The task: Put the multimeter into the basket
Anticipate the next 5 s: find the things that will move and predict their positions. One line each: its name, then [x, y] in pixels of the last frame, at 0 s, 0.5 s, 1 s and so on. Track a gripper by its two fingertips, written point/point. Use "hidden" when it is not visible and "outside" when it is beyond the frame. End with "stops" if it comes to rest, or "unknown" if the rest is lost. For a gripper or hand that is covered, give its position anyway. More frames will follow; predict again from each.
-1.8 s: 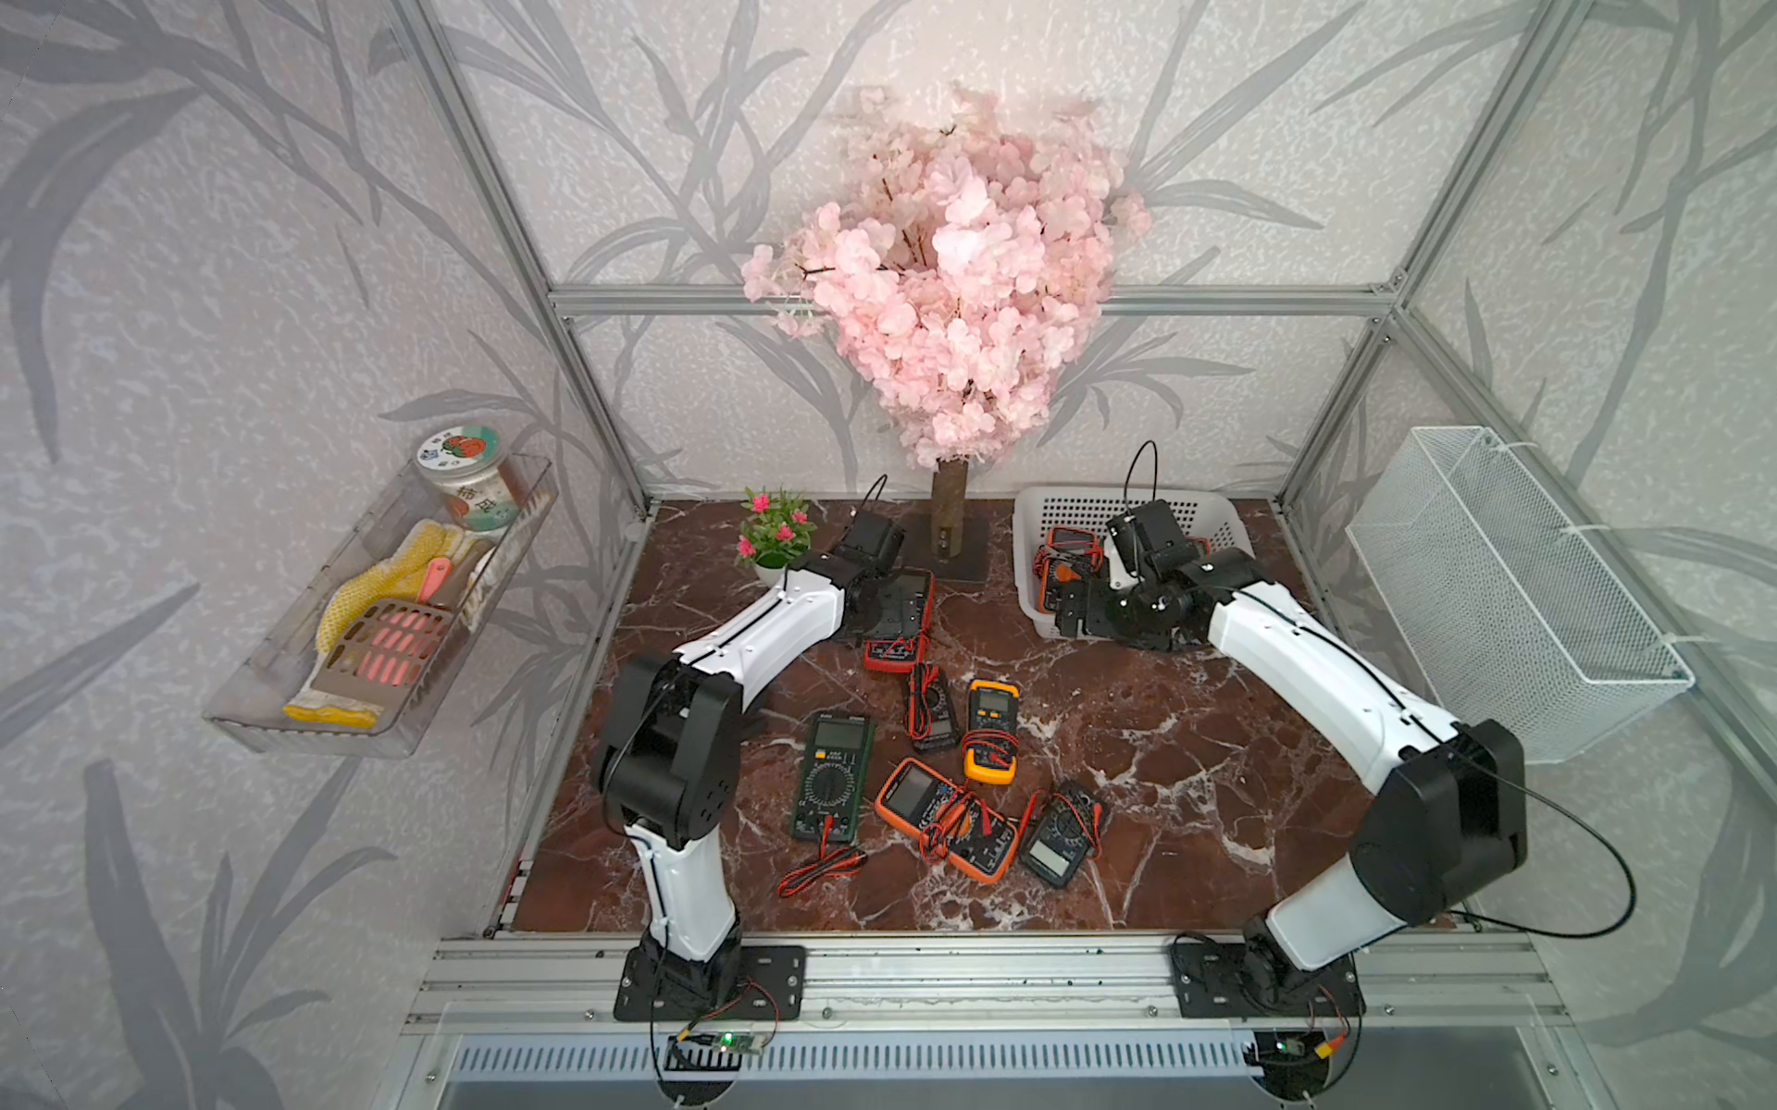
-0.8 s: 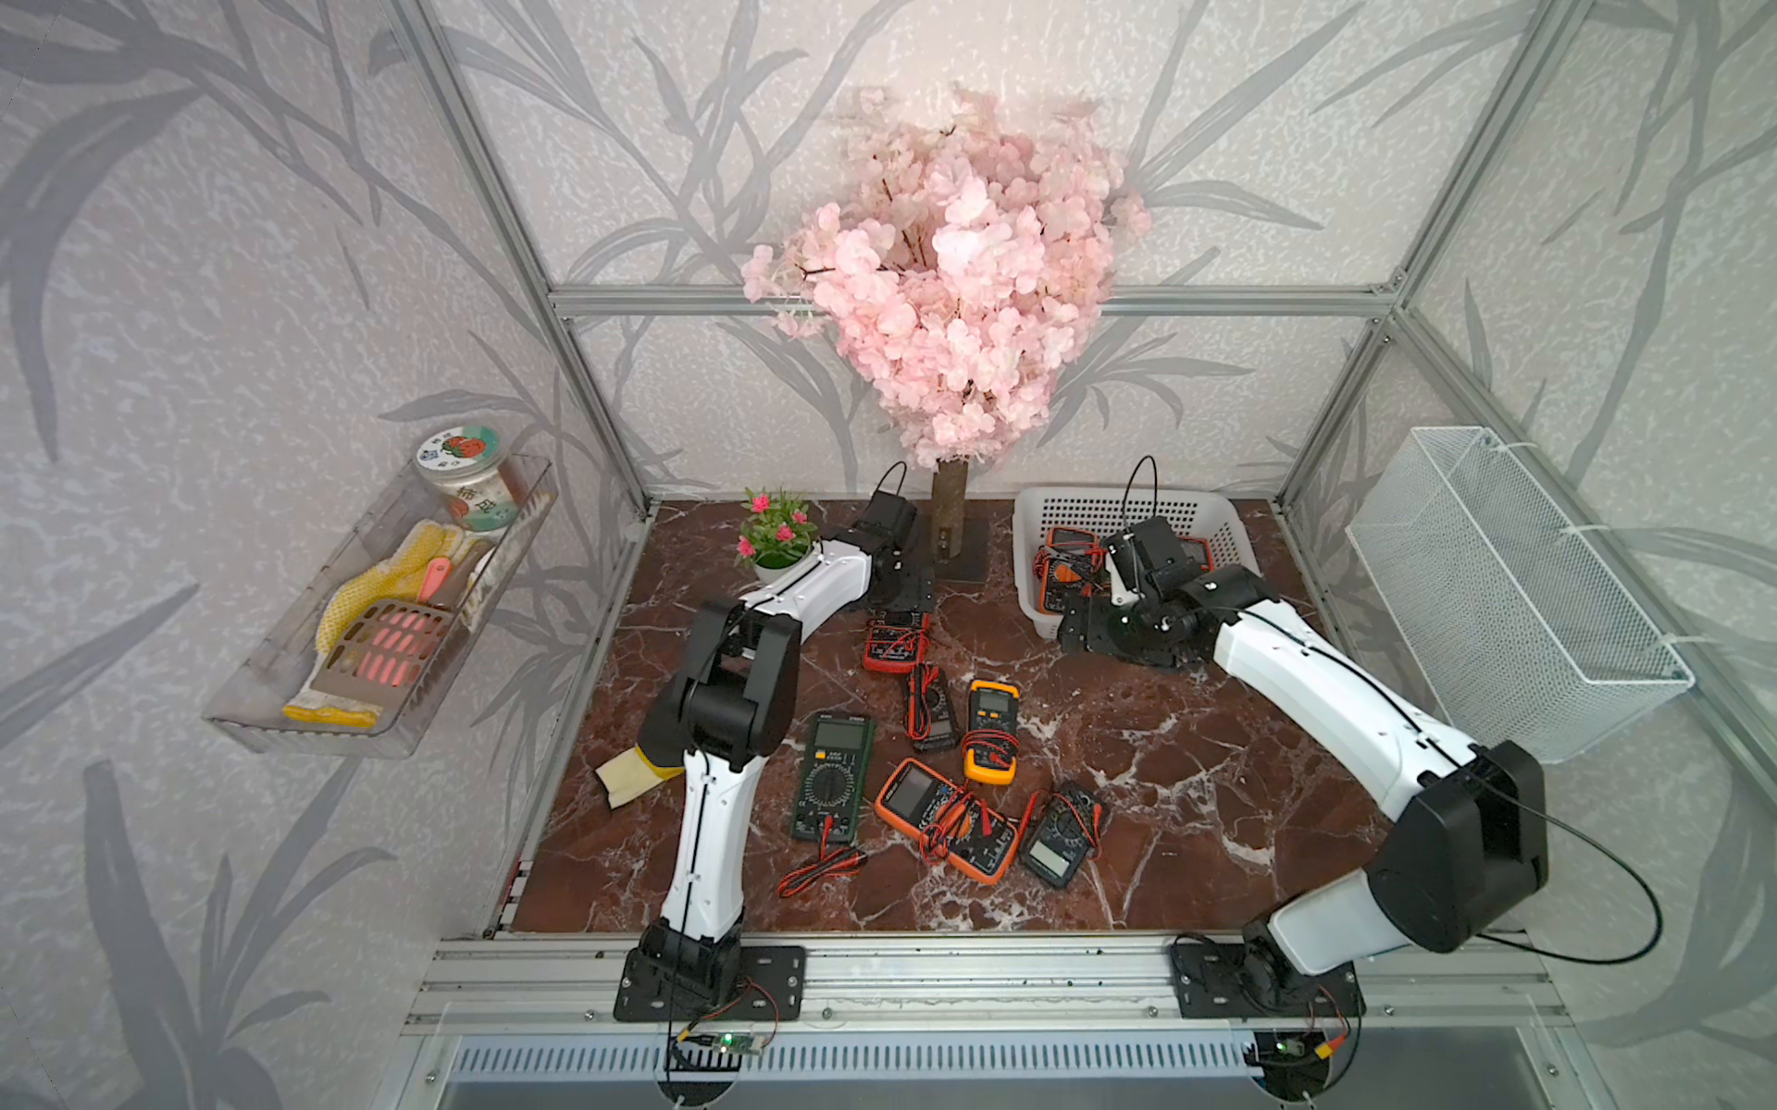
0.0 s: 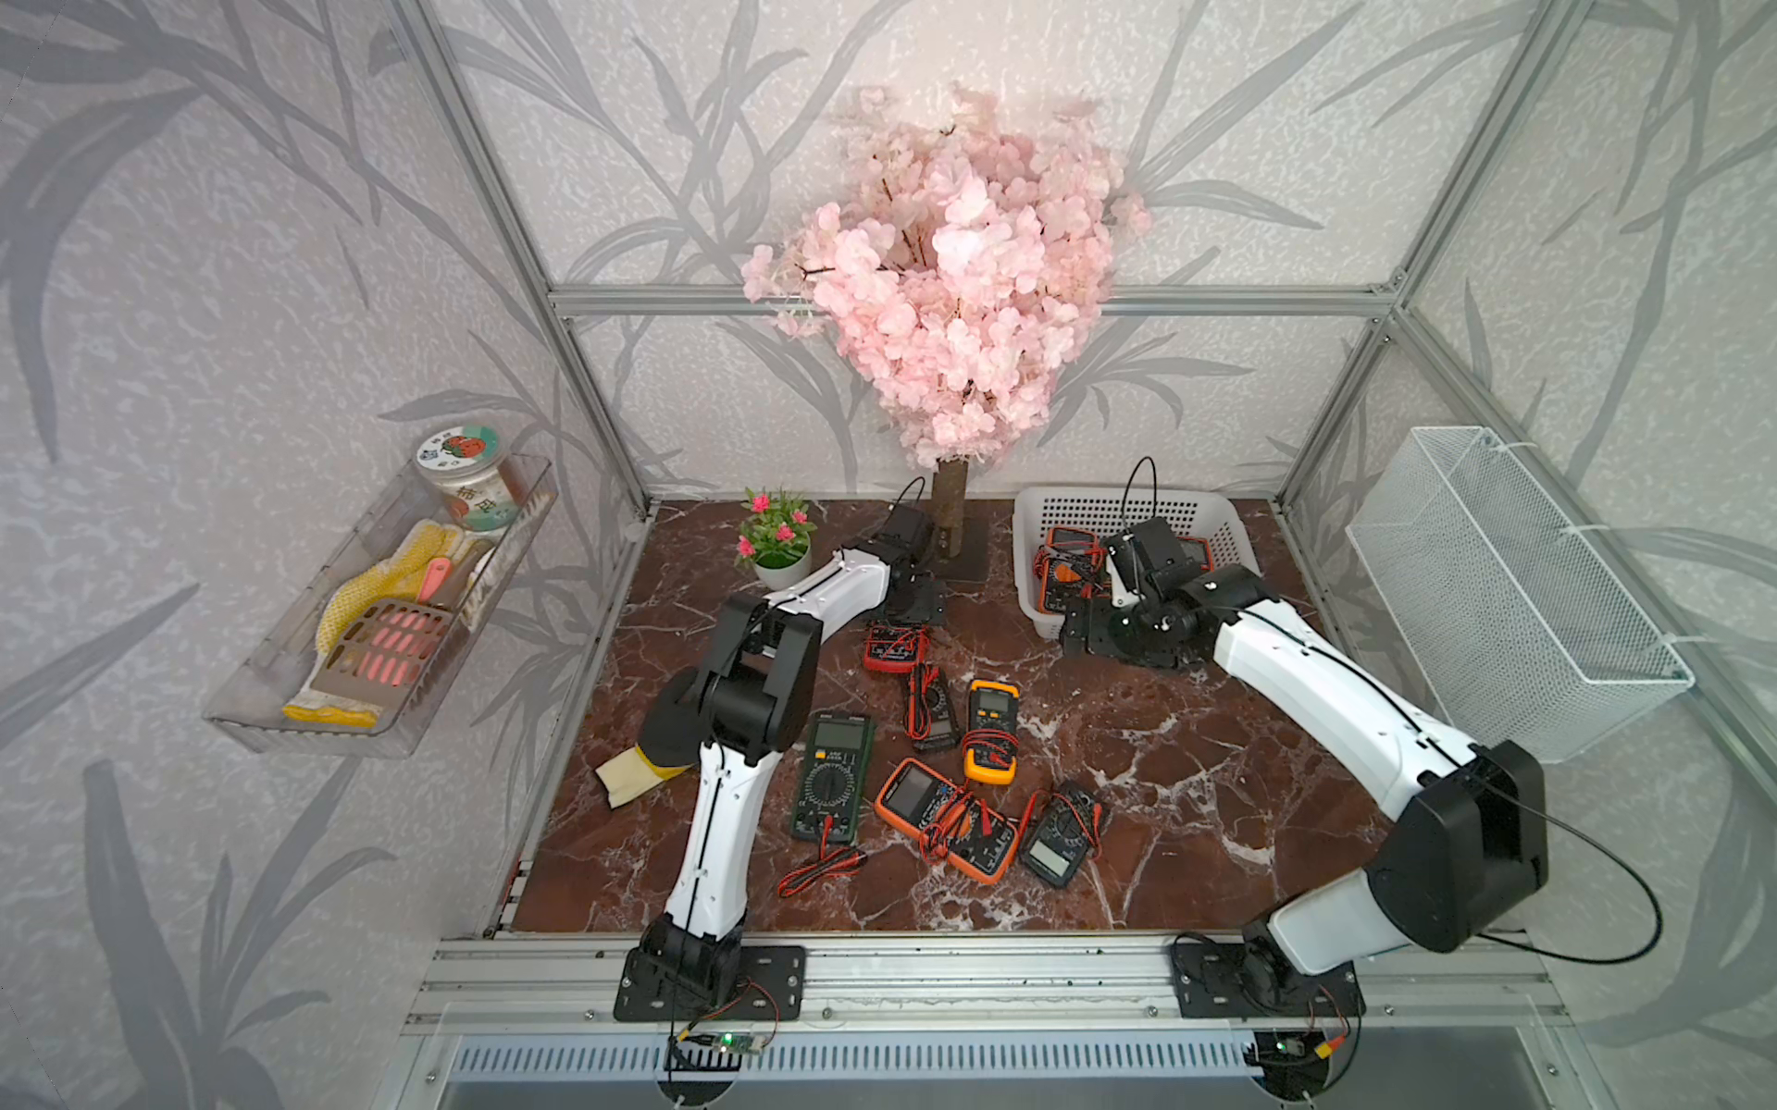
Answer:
red multimeter: [900, 622] [900, 622] [897, 624] [897, 636] [945, 633] [1001, 600] [1050, 568] [1073, 549] [1070, 554] stops
left gripper: [872, 616]/[933, 619] [872, 616]/[930, 619] [869, 614]/[930, 616] [867, 623]/[930, 626] [915, 617]/[978, 622] [972, 585]/[1034, 592] [1022, 555]/[1082, 563] [1045, 540]/[1104, 548] [1045, 550]/[1103, 556] [1039, 559]/[1102, 565] [1034, 561]/[1105, 566]
right gripper: [1063, 649]/[1069, 610] [1063, 649]/[1069, 610] [1063, 654]/[1069, 615] [1071, 645]/[1076, 606] [1140, 624]/[1148, 585] [1159, 612]/[1167, 574] [1174, 608]/[1182, 569] [1172, 622]/[1184, 583] [1166, 637]/[1185, 598] stops

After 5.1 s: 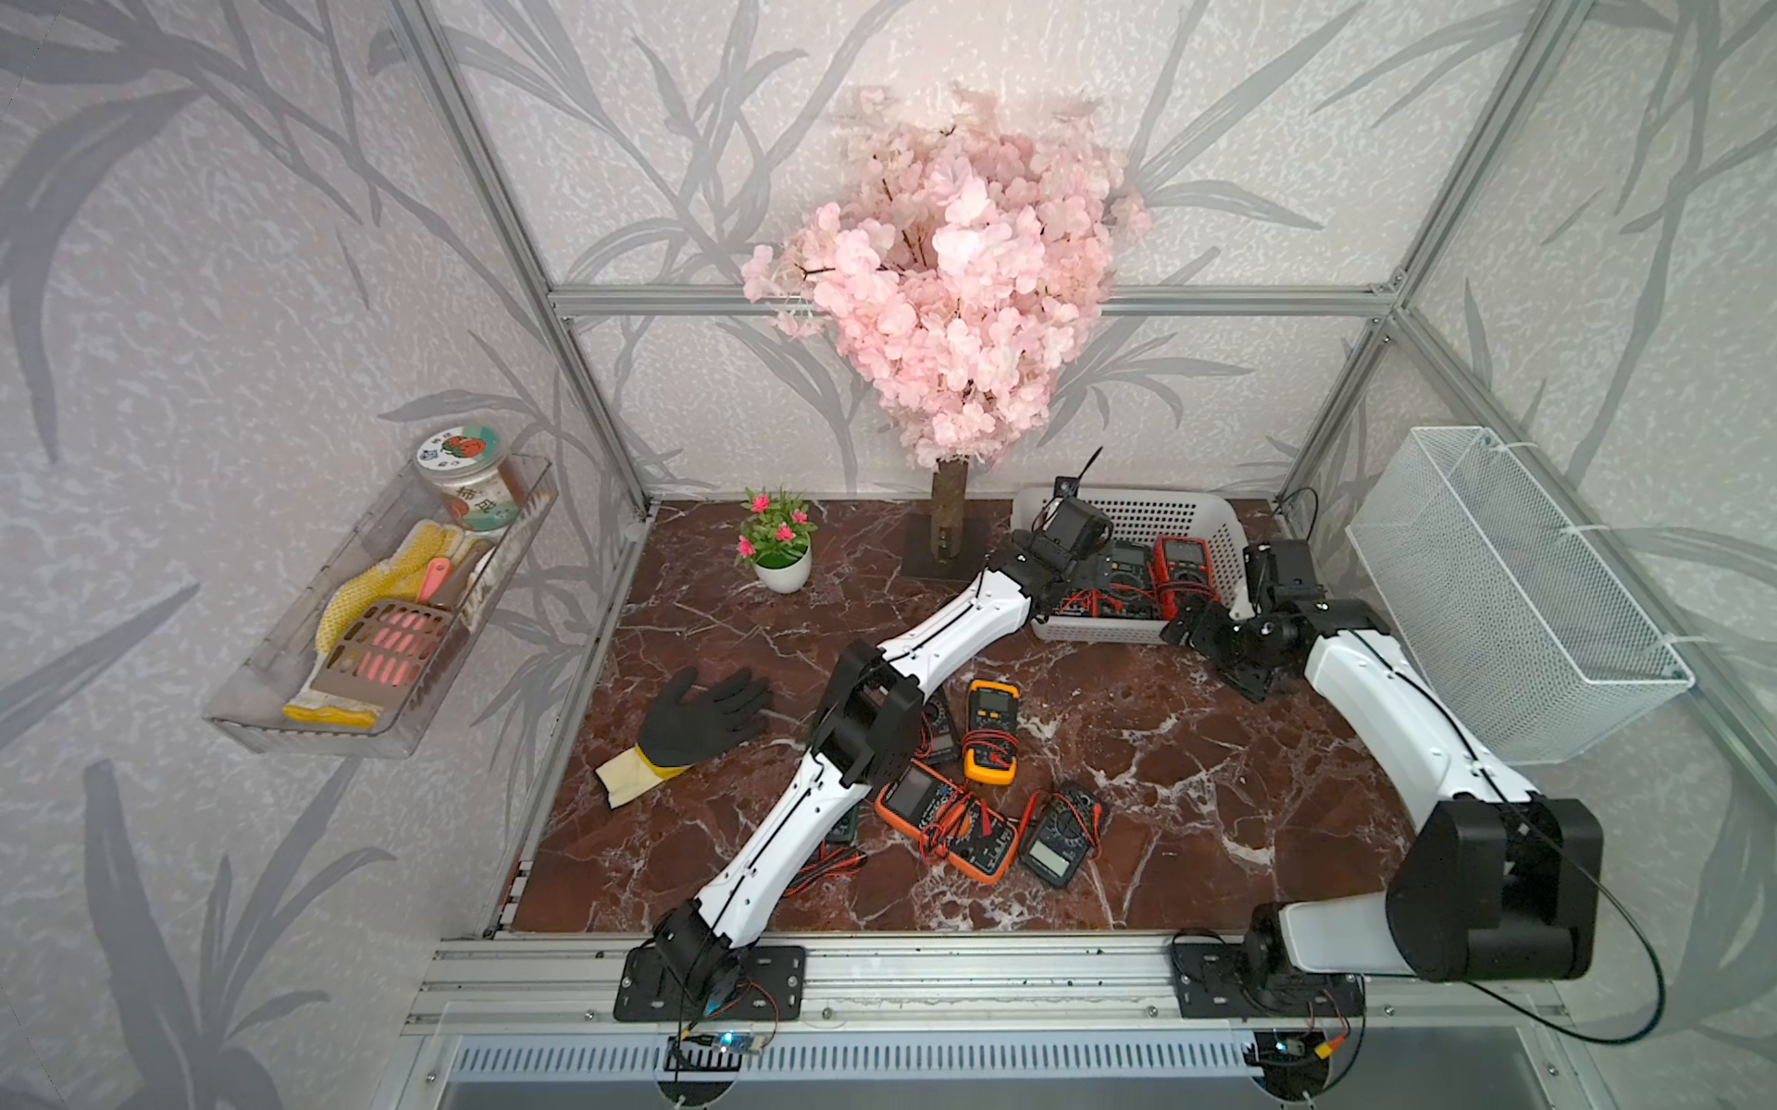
dark green multimeter: [830, 777] [830, 777] [830, 777] [830, 777] [830, 777] [830, 777] [830, 777] [830, 777] [830, 777] [832, 775] [831, 726]
left gripper: [1033, 561]/[1105, 566] [1033, 555]/[1105, 563] [981, 620]/[1040, 633] [898, 664]/[953, 675] [832, 686]/[890, 693] [817, 707]/[878, 714] [814, 729]/[880, 738] [809, 743]/[879, 750] [808, 749]/[880, 754] [806, 747]/[871, 753] [803, 696]/[869, 701]
right gripper: [1163, 641]/[1186, 602] [1166, 638]/[1188, 599] [1168, 640]/[1190, 601] [1169, 645]/[1191, 606] [1152, 648]/[1176, 611] [1134, 654]/[1156, 618] stops

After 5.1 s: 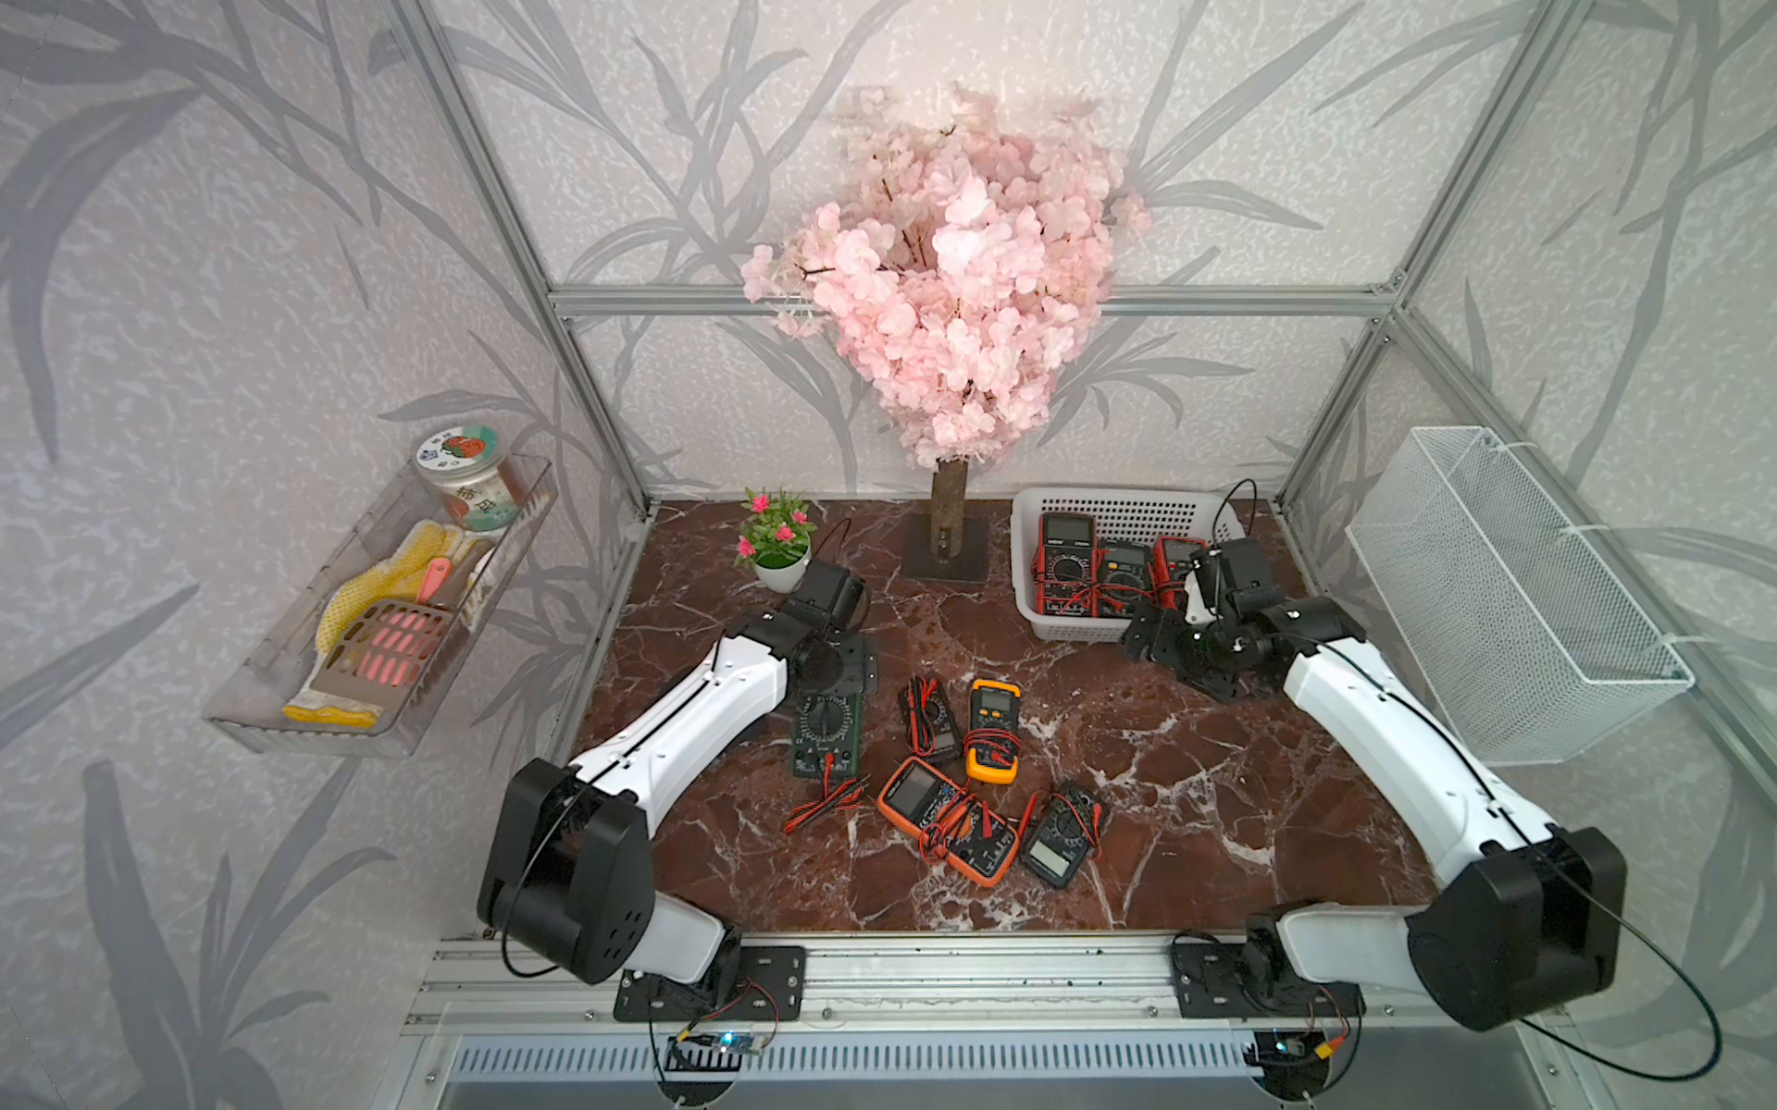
dark green multimeter: [830, 713] [871, 668] [932, 651] [985, 627] [1016, 613] [1019, 612] [1022, 610] [1036, 607] [1069, 586] [1111, 556] [1144, 539]
left gripper: [802, 683]/[869, 688] [841, 642]/[908, 648] [902, 624]/[968, 633] [958, 602]/[1023, 612] [991, 588]/[1055, 599] [994, 587]/[1058, 598] [997, 586]/[1061, 597] [1011, 582]/[1075, 593] [1044, 561]/[1108, 572] [1086, 533]/[1149, 545] [1119, 518]/[1179, 529]
right gripper: [1122, 649]/[1141, 613] [1126, 632]/[1148, 597] [1160, 618]/[1185, 585] [1200, 610]/[1225, 577] [1230, 597]/[1252, 566] [1225, 604]/[1247, 574] [1225, 613]/[1244, 583] [1221, 629]/[1243, 597] [1218, 628]/[1242, 597] [1222, 640]/[1254, 607] [1205, 674]/[1242, 642]

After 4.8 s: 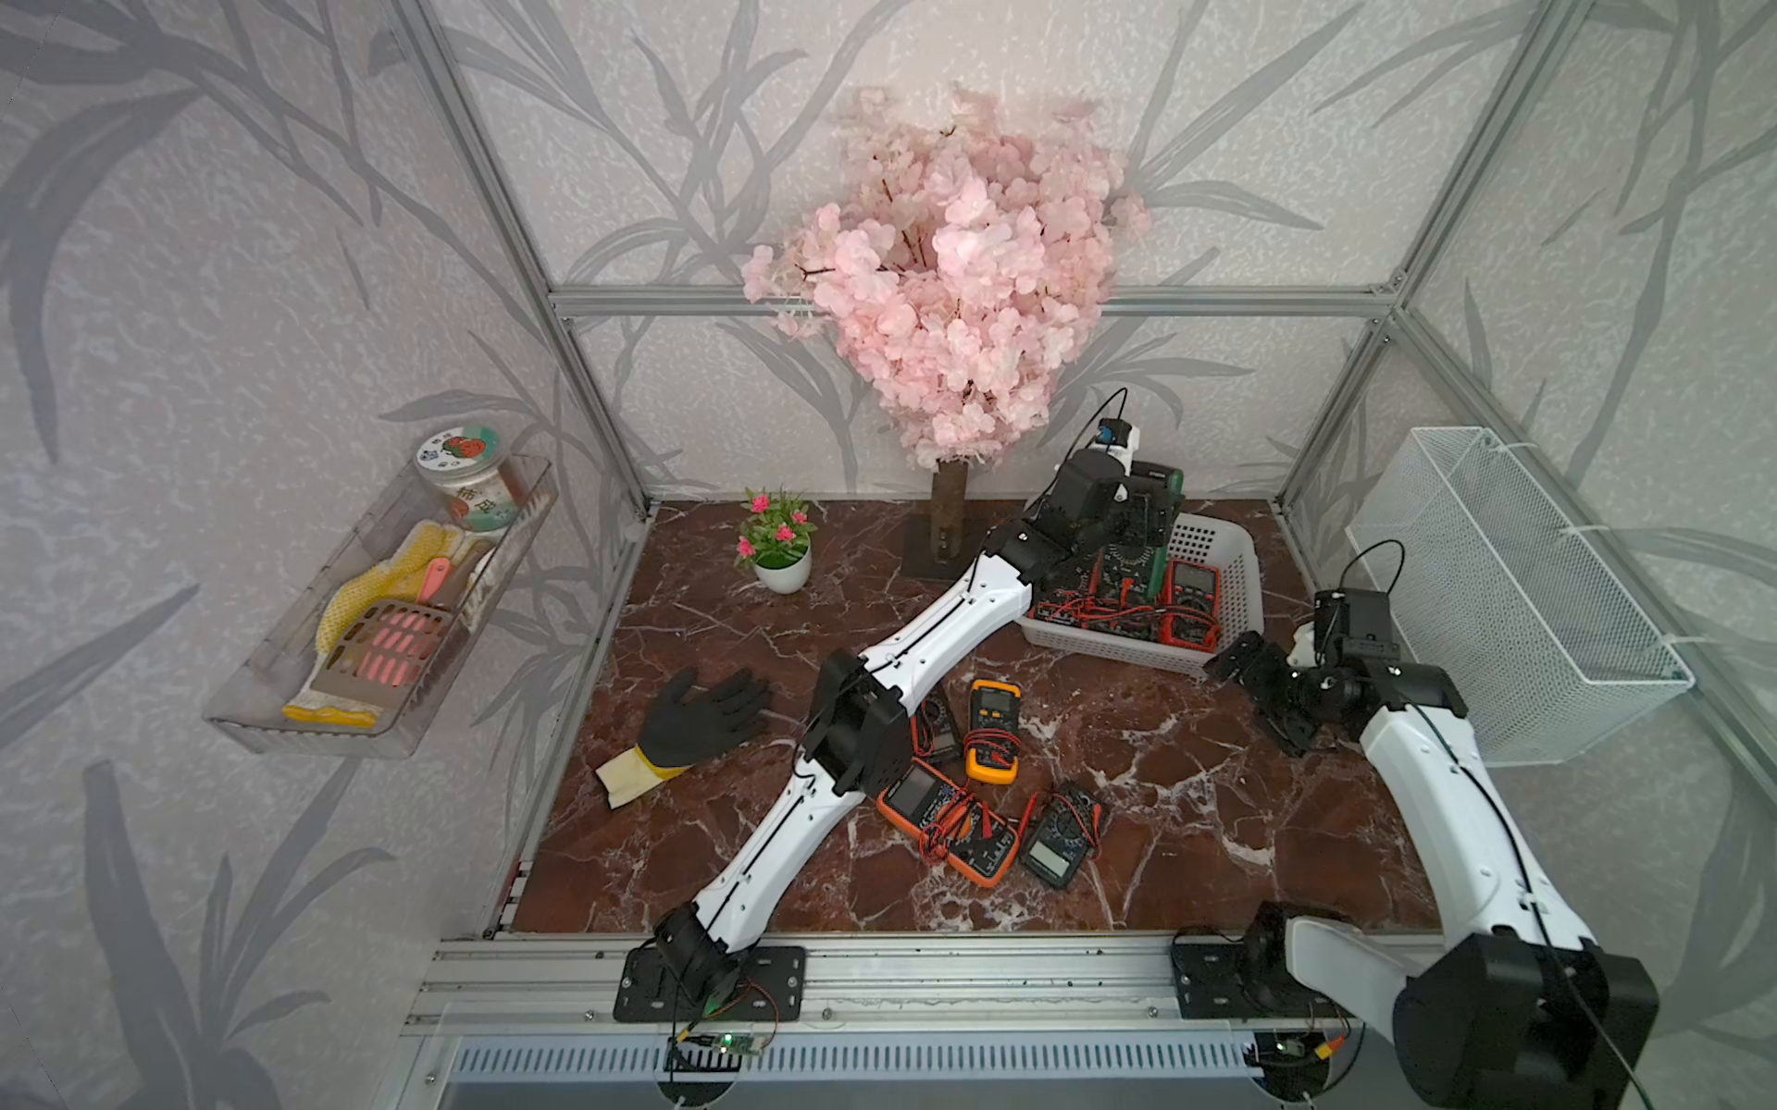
dark green multimeter: [1138, 533] [1152, 549] [1141, 574] stops
left gripper: [1113, 511]/[1174, 522] [1127, 530]/[1186, 541] [1116, 555]/[1174, 566] [1110, 560]/[1173, 571] [1101, 558]/[1167, 569] [1054, 573]/[1109, 588] [956, 621]/[1007, 629] [876, 648]/[926, 641] [832, 660]/[879, 640] [827, 670]/[874, 651] [821, 679]/[868, 659]
right gripper: [1205, 672]/[1241, 638] [1205, 677]/[1244, 647] [1205, 677]/[1244, 647] [1210, 666]/[1247, 634] [1213, 652]/[1249, 621] [1175, 643]/[1207, 613] [1100, 692]/[1117, 655] [1040, 764]/[1059, 725] [997, 824]/[1032, 790] [964, 858]/[1006, 819] [957, 860]/[1002, 823]

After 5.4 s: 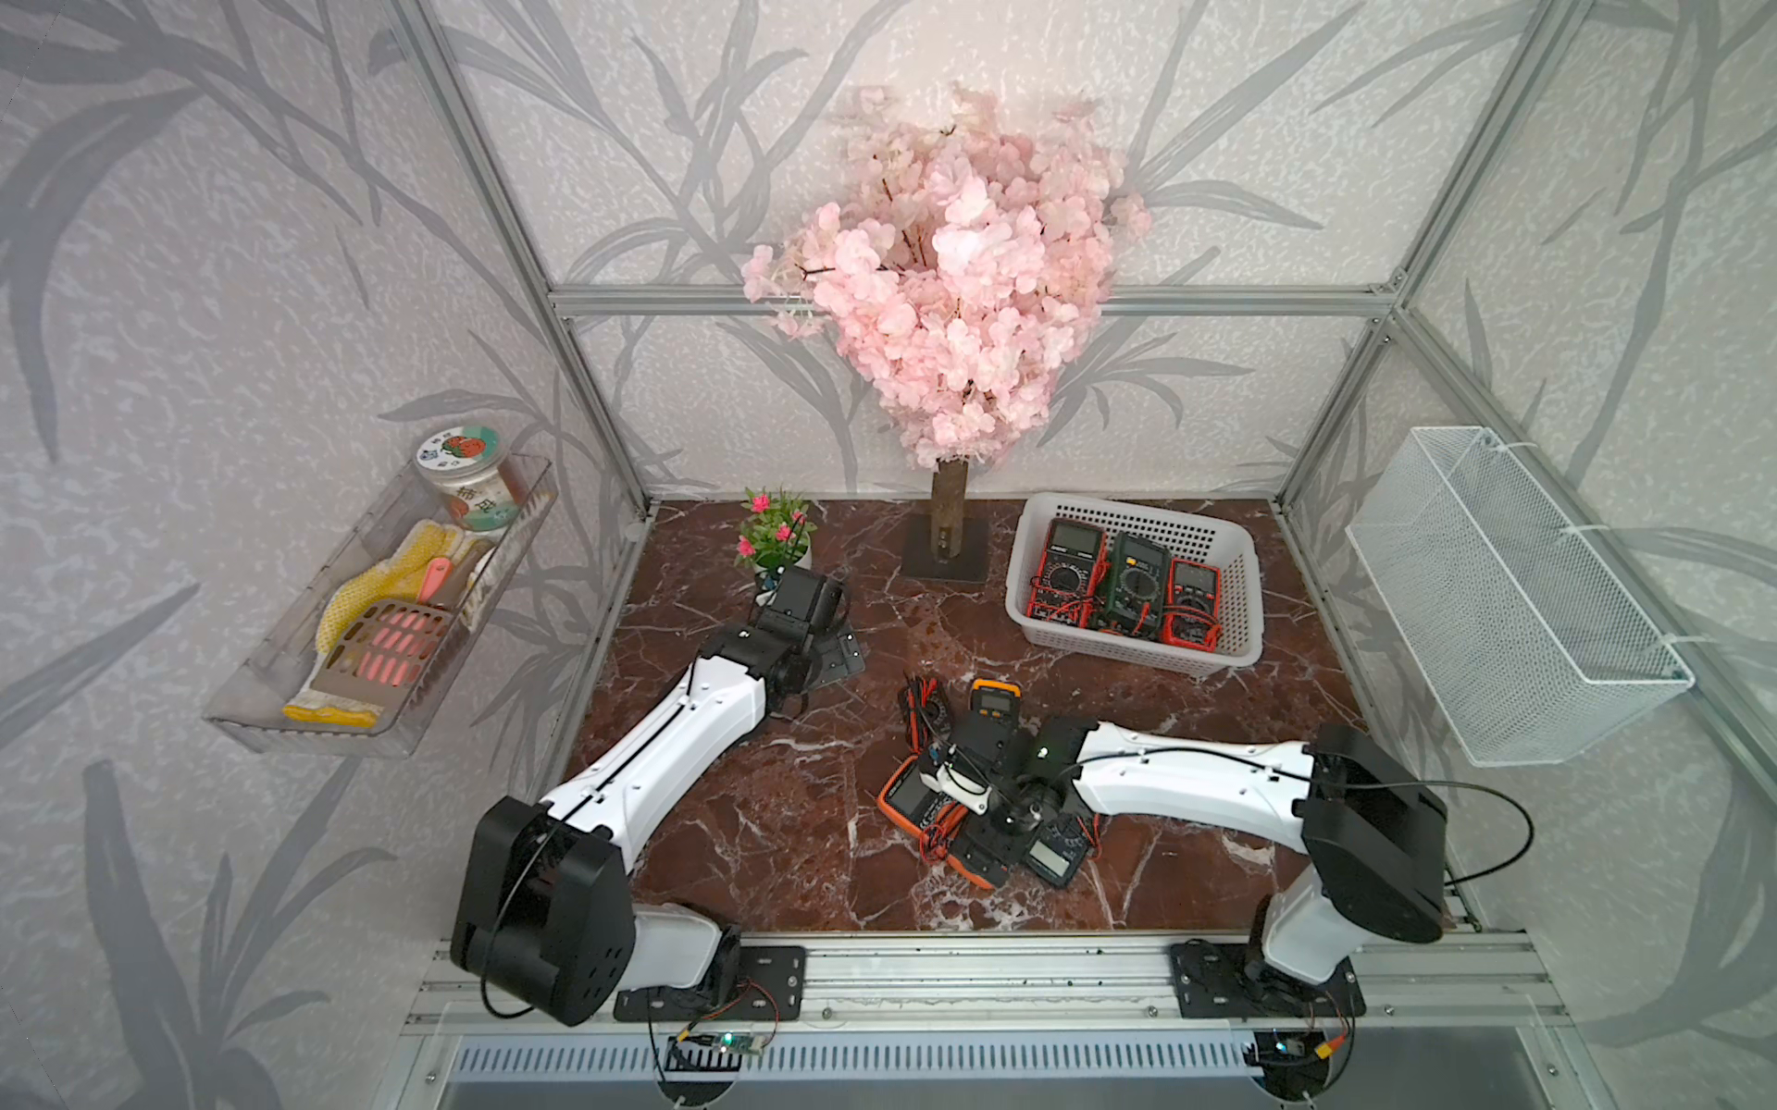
large orange multimeter: [950, 821] [950, 821] [950, 821] [950, 821] [952, 821] [962, 808] [985, 763] [1035, 699] [1103, 642] [1166, 593] [1191, 586]
left gripper: [816, 685]/[863, 666] [816, 685]/[863, 666] [815, 690]/[862, 670] [811, 697]/[858, 677] [811, 694]/[858, 675] [814, 679]/[861, 660] [825, 660]/[872, 641] [847, 652]/[895, 634] [882, 652]/[931, 638] [914, 650]/[963, 639] [922, 645]/[972, 634]
right gripper: [955, 860]/[1002, 824] [955, 860]/[1002, 824] [954, 864]/[1001, 826] [949, 865]/[993, 823] [950, 860]/[990, 818] [965, 850]/[1000, 806] [990, 810]/[1025, 765] [1033, 744]/[1075, 707] [1082, 674]/[1140, 656] [1132, 615]/[1199, 613] [1161, 603]/[1223, 604]

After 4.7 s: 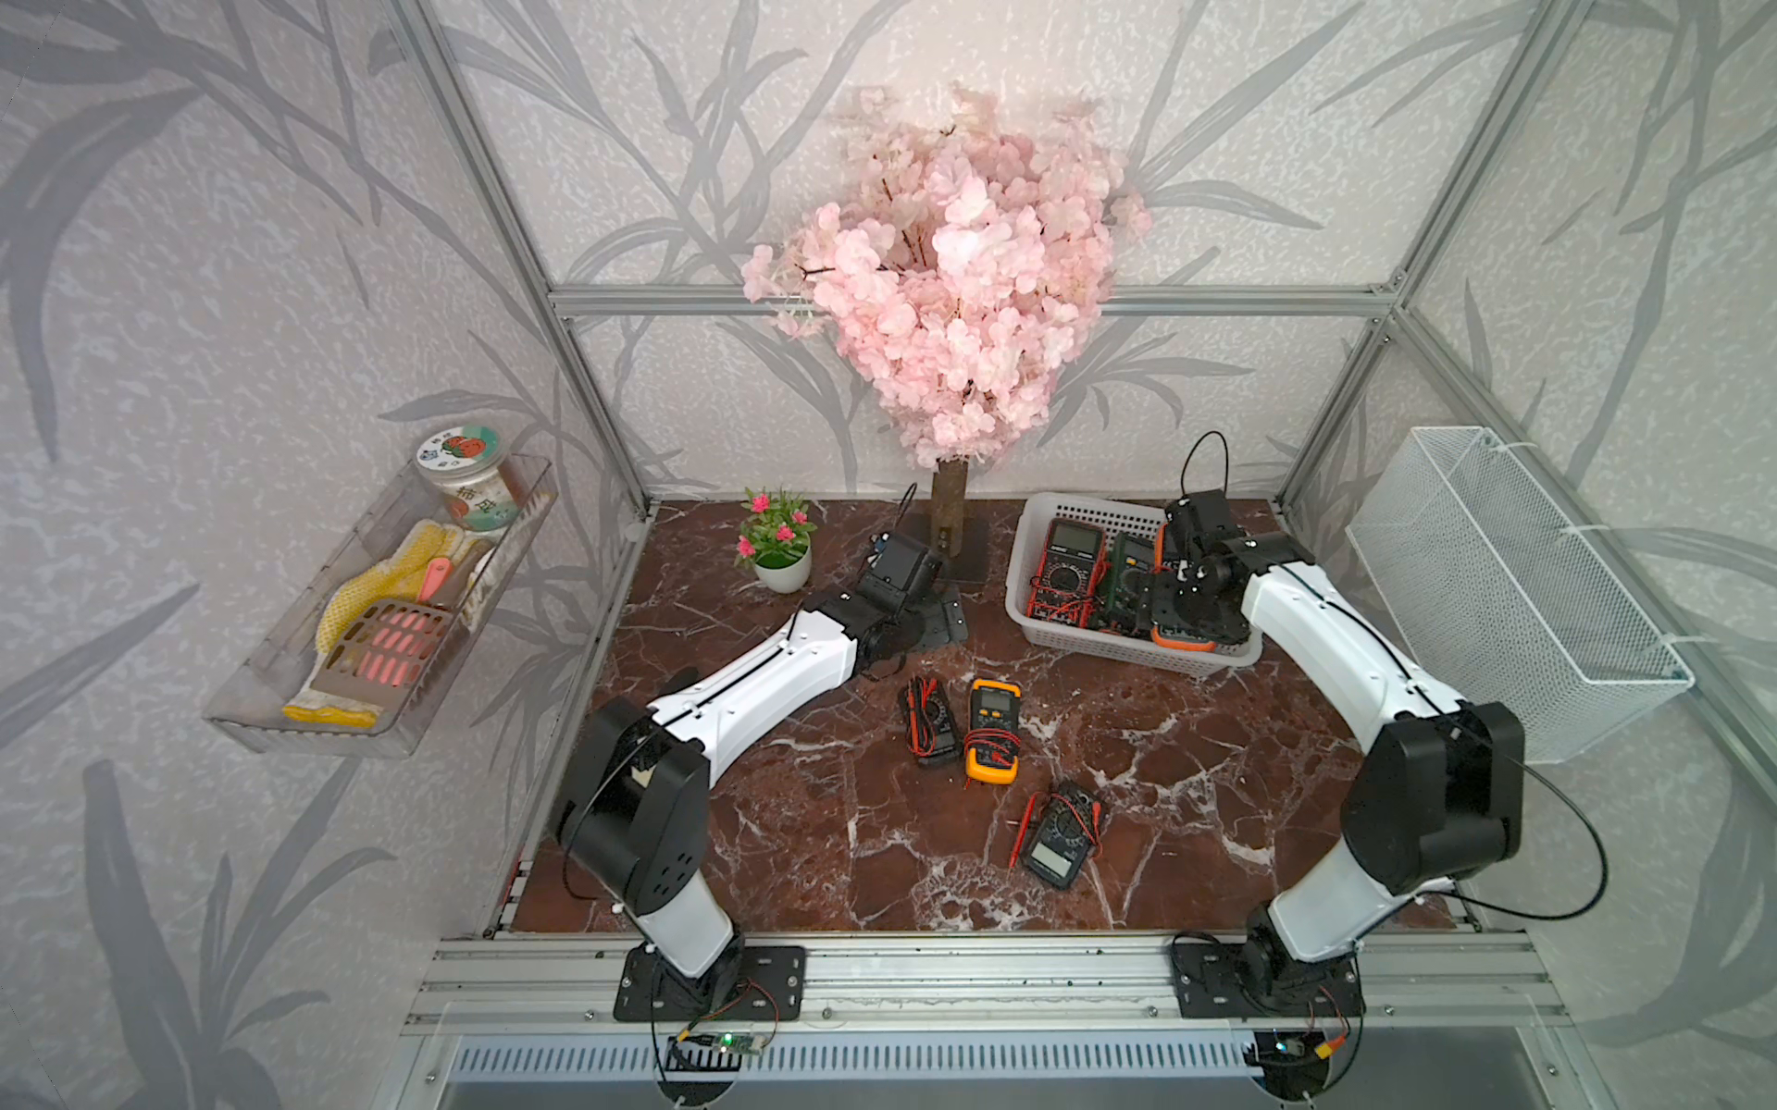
left gripper: [919, 647]/[969, 635] [925, 644]/[975, 633] [925, 644]/[975, 635] [925, 644]/[975, 635] [924, 650]/[974, 641] [922, 661]/[972, 653] [943, 684]/[993, 681] [990, 735]/[1037, 739] [1047, 780]/[1096, 793] [1056, 819]/[1112, 833] [1055, 834]/[1116, 847]
right gripper: [1152, 608]/[1216, 608] [1166, 599]/[1227, 602] [1164, 599]/[1225, 602] [1163, 599]/[1236, 605] [1165, 607]/[1237, 614] [1168, 621]/[1233, 632] [1141, 689]/[1170, 665] [1133, 735]/[1143, 689] [1167, 736]/[1187, 693] stops

